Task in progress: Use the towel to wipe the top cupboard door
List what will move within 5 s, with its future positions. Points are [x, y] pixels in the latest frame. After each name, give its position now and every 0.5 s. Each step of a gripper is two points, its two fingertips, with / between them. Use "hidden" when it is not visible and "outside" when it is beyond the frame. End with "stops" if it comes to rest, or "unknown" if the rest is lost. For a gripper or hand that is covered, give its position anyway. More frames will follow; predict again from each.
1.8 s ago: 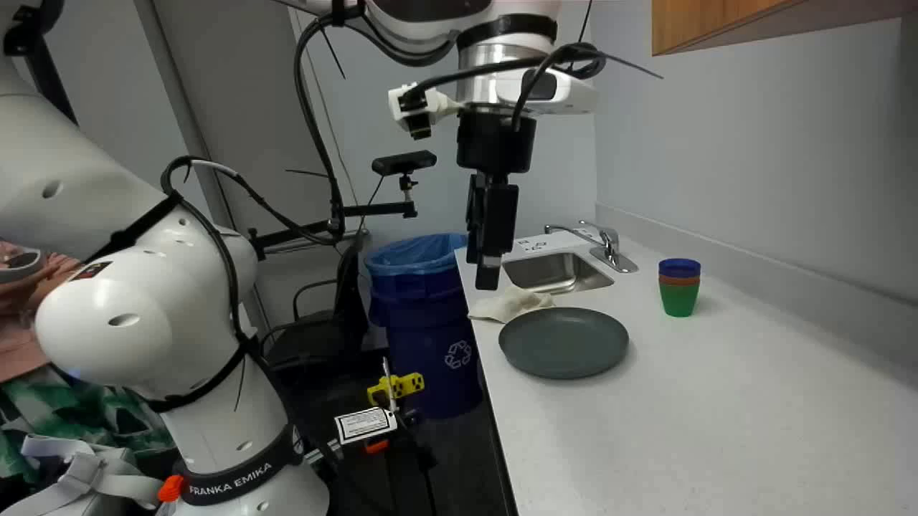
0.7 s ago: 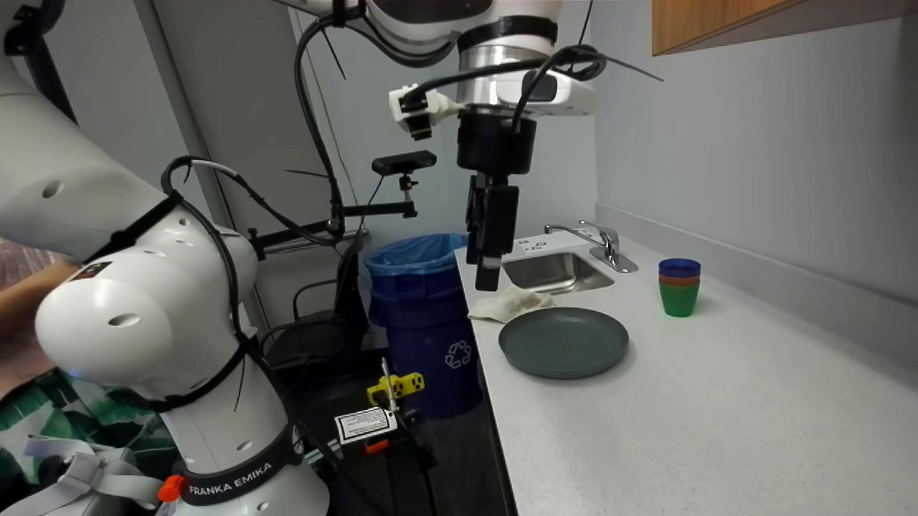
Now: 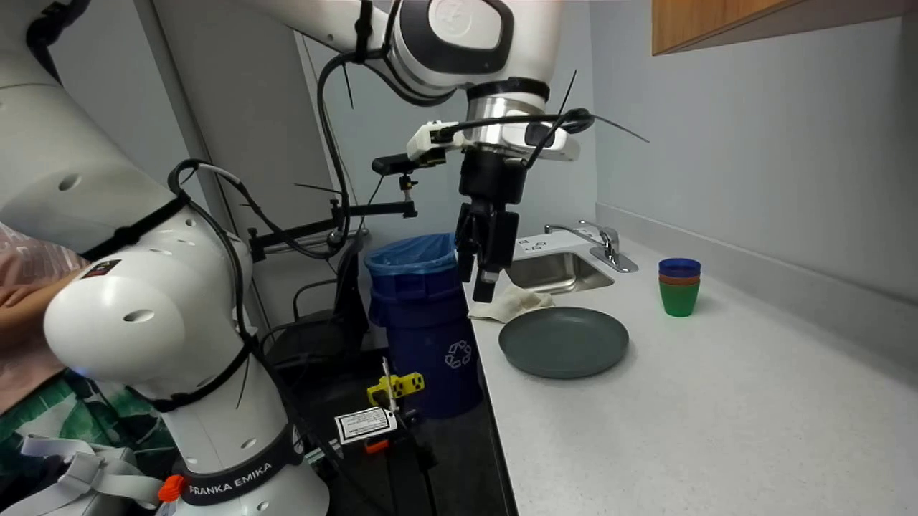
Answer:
gripper: [483, 301]/[464, 283] [474, 302]/[444, 292] [482, 292]/[441, 288] [490, 273]/[448, 276] [490, 274]/[448, 277] [505, 279]/[463, 282] [506, 283]/[468, 284] [507, 285]/[472, 287] [512, 281]/[477, 283] [526, 284]/[492, 289] [531, 298]/[497, 302]

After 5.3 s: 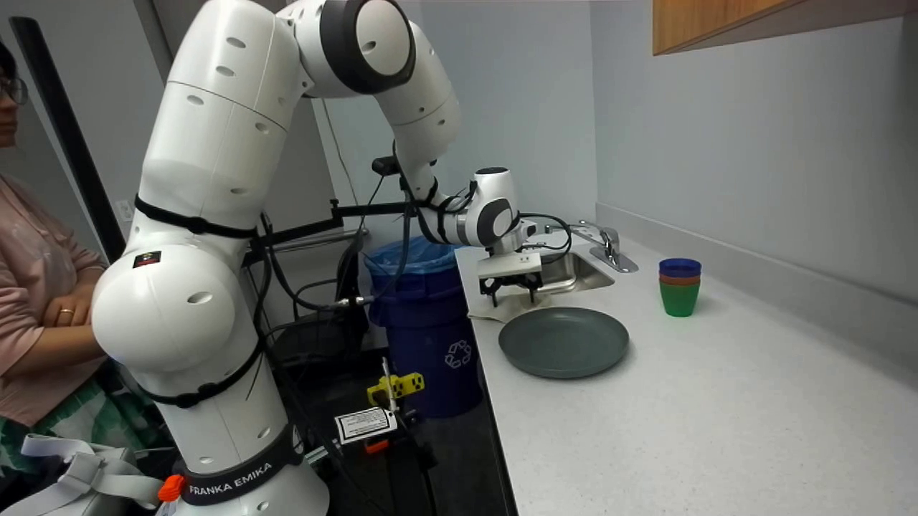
cream towel: [511, 304] [517, 302] [522, 298] [525, 285] [528, 273] [526, 269] [530, 268] [565, 259] [601, 248] [624, 245] [630, 248]
gripper: [531, 300]/[497, 304] [524, 302]/[509, 304] [518, 291]/[515, 291] [507, 262]/[504, 262] [515, 253]/[513, 254] [510, 249]/[507, 250] [510, 251]/[508, 251] [544, 245]/[541, 245] [583, 218]/[581, 218] [605, 215]/[602, 216] [603, 215]/[600, 216]

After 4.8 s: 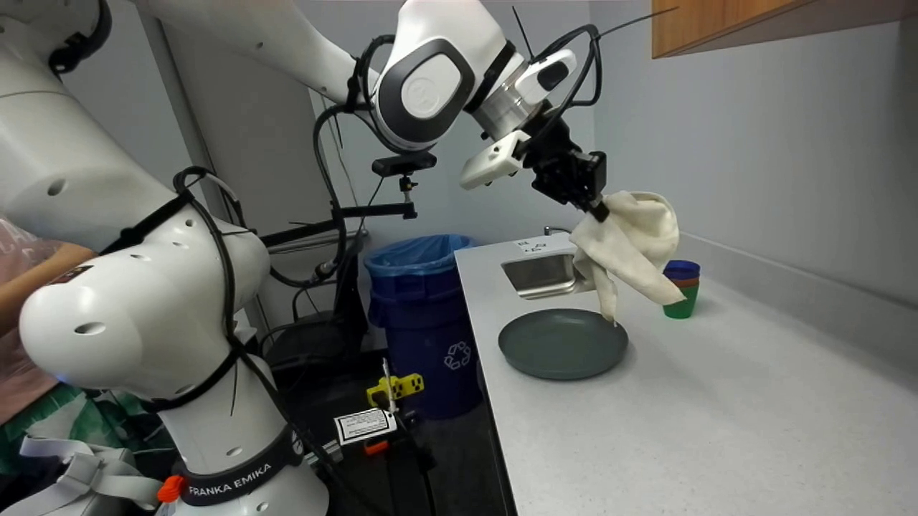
cream towel: [630, 249] [632, 247] [646, 252] [655, 219] [668, 155] [687, 111] [694, 98] [691, 101] hidden hidden hidden
gripper: [604, 215]/[601, 215] [604, 218]/[601, 218] [620, 227]/[617, 228] [632, 166]/[628, 168] [636, 112]/[632, 115] [652, 74]/[648, 77] [654, 62]/[651, 65] [653, 68]/[650, 71] outside outside outside

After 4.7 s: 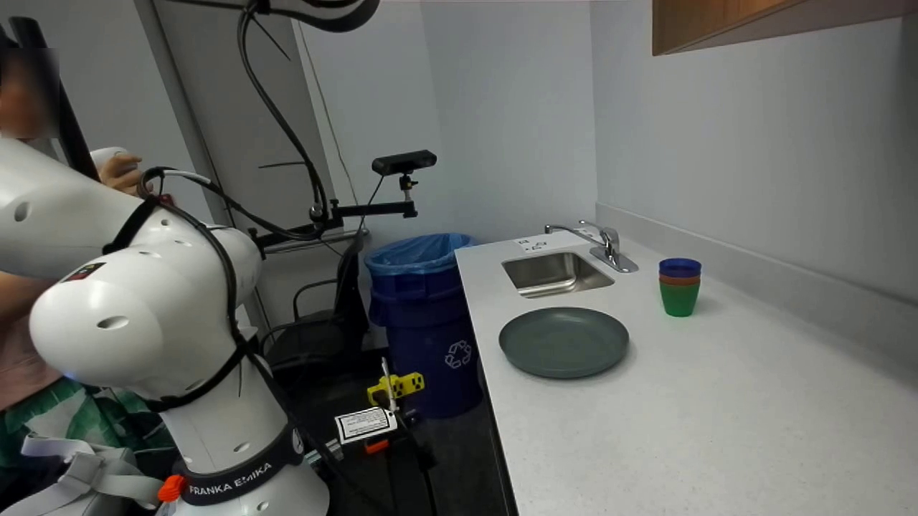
cream towel: hidden hidden [696, 6] [710, 32] [723, 57] [719, 59] [671, 4] hidden [687, 25] [749, 113] [770, 134]
gripper: outside outside outside outside [782, 20]/[777, 24] outside/[713, 2] outside outside outside [746, 80]/[742, 82] [747, 101]/[743, 102]

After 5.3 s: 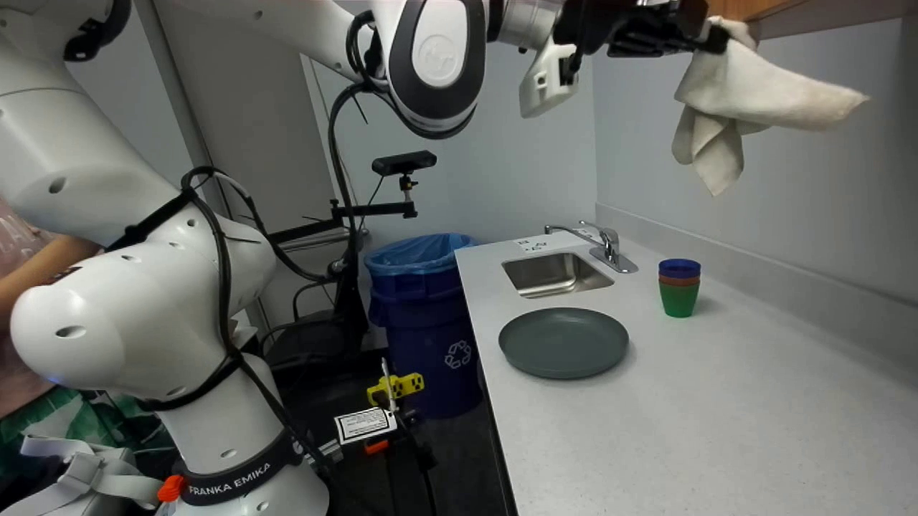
cream towel: [749, 96] [686, 10] hidden [658, 9] [718, 109] [779, 208] [795, 315] [737, 373] [677, 374] [645, 409] [658, 420]
gripper: [721, 41]/[717, 43] outside outside outside outside [757, 76]/[752, 78] [785, 262]/[780, 262] [725, 315]/[720, 314] [666, 329]/[662, 328] [644, 301]/[620, 302] [639, 241]/[588, 251]

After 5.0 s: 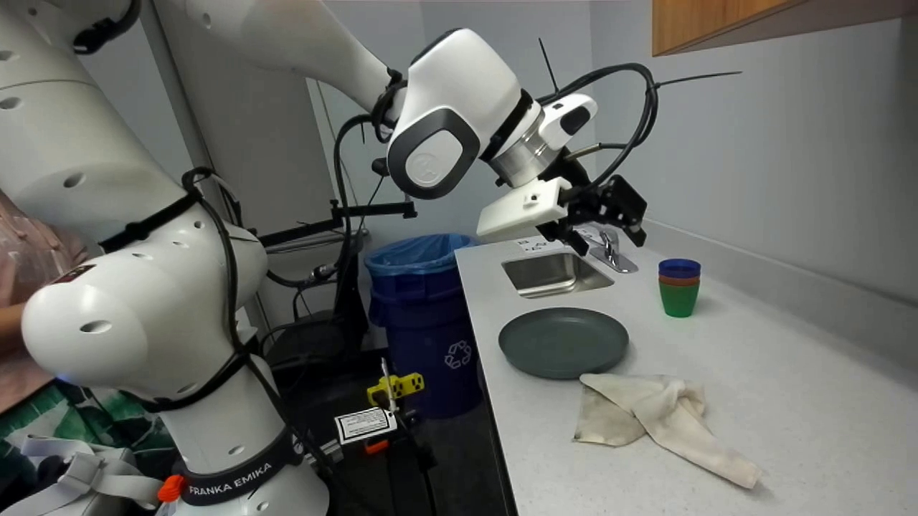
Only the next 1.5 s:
gripper: [639, 241]/[588, 251] [609, 206]/[555, 215] [561, 174]/[510, 178] [548, 158]/[499, 163]

